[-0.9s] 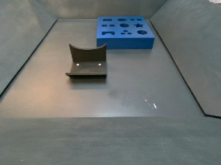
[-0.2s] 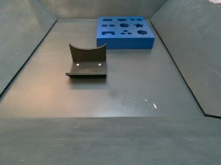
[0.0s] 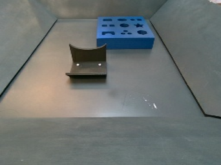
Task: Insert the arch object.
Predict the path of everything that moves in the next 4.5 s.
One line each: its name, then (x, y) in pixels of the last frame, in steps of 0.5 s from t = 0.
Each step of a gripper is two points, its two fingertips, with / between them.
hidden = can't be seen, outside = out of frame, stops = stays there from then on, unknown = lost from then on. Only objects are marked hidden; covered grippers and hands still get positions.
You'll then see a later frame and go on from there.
yellow arch block: hidden (119, 1) (119, 4) (119, 8) (112, 12) (106, 17) (106, 20) (108, 21) (108, 26) (107, 30)
robot gripper: outside outside outside outside outside (103, 15)/(104, 12) (106, 16)/(106, 13) (108, 17)/(108, 14) (107, 23)/(107, 20) (107, 28)/(107, 25)

